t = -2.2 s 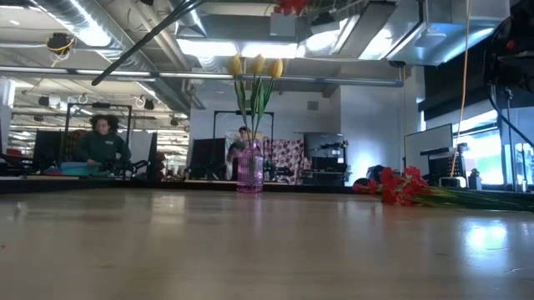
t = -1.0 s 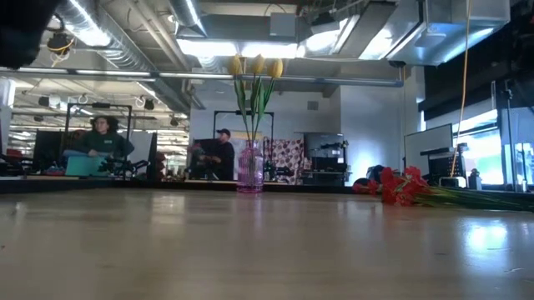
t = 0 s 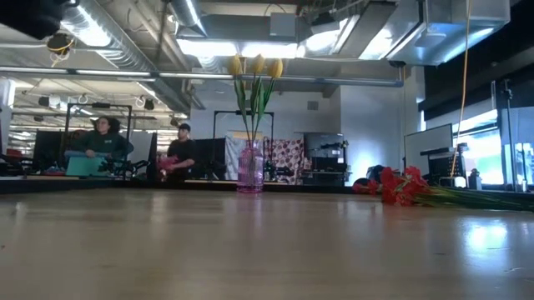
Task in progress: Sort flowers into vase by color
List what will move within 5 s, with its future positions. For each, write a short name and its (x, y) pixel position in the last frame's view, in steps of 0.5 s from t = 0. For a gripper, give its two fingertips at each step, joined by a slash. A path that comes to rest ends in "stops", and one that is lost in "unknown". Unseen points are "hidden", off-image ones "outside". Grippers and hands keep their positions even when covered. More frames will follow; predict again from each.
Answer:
red flower bunch with long stem: (165, 7) (225, 5) (226, 5) hidden (277, 18) hidden hidden hidden hidden hidden hidden

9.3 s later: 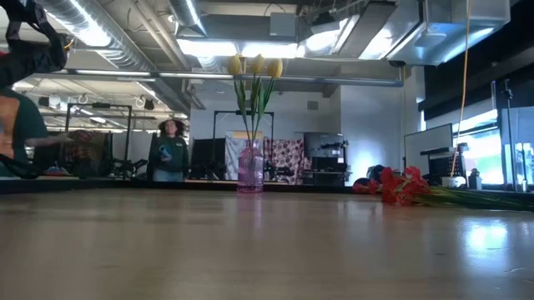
red flower bunch with long stem: (442, 192) (442, 192) (442, 192) (442, 192) (442, 192) (444, 194) (443, 195) (397, 159) (300, 74) (245, 41) (201, 15)
robot's left gripper: outside outside outside outside (76, 22)/(64, 9) (106, 74)/(103, 65) (126, 75)/(125, 66) (141, 66)/(139, 55) (151, 46)/(146, 29) outside (206, 4)/outside
robot's right gripper: outside outside outside outside (306, 66)/(321, 76) (378, 159)/(389, 160) (434, 203)/(446, 199) (384, 184)/(385, 184) (270, 22)/(271, 24) outside outside

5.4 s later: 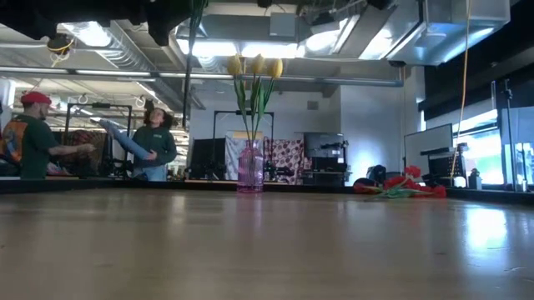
red flower bunch with long stem: (196, 15) (202, 16) (200, 23) (217, 35) hidden hidden hidden hidden hidden hidden hidden
robot's left gripper: (207, 0)/outside outside outside outside outside outside outside outside outside outside outside
robot's right gripper: outside outside outside outside outside outside outside outside outside (276, 3)/(295, 19) (345, 132)/(366, 131)

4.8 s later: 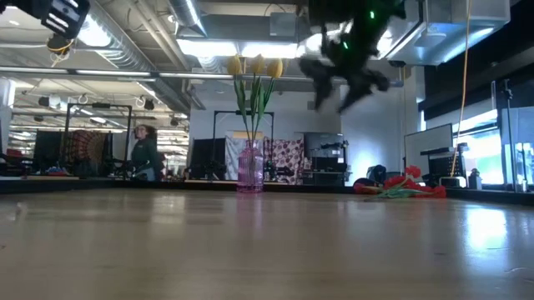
red tulip bunch: (400, 186) (400, 186) (396, 187) (365, 144) (316, 42) hidden hidden hidden hidden hidden hidden
robot's left gripper: outside outside (27, 5)/outside outside outside outside outside outside outside outside outside
robot's right gripper: (311, 104)/(332, 108) (368, 170)/(390, 172) (387, 202)/(404, 202) (374, 166)/(375, 166) (317, 66)/(318, 67) outside outside outside outside outside outside

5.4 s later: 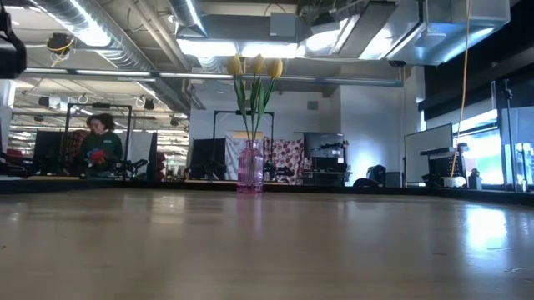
red flower bunch with long stem: hidden hidden (17, 21) (21, 21) (40, 23) (38, 23) (67, 12) (95, 3) (117, 2) hidden hidden
red tulip bunch: hidden hidden (10, 29) (12, 29) (23, 30) (23, 30) hidden hidden hidden hidden hidden

